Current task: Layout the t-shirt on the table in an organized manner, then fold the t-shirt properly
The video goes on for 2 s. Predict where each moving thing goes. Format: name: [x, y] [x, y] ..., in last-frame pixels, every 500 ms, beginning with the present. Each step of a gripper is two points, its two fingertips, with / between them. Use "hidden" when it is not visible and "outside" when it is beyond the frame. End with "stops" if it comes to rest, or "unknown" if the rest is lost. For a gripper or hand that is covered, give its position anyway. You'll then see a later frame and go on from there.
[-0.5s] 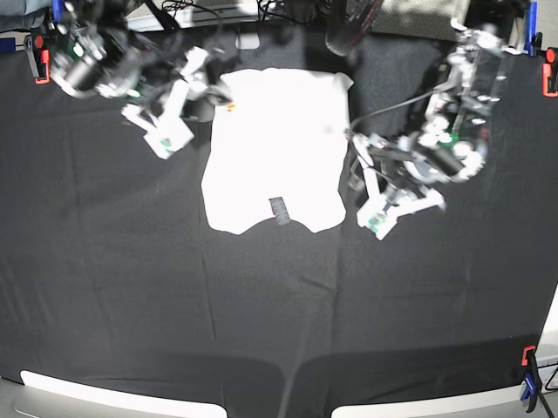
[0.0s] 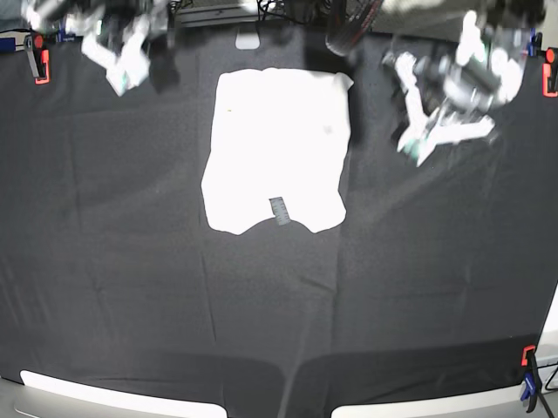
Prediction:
robot's left gripper: [427, 126]/[412, 115] [464, 50]/[448, 38] outside outside outside
robot's right gripper: [178, 34]/[159, 44] outside outside outside outside

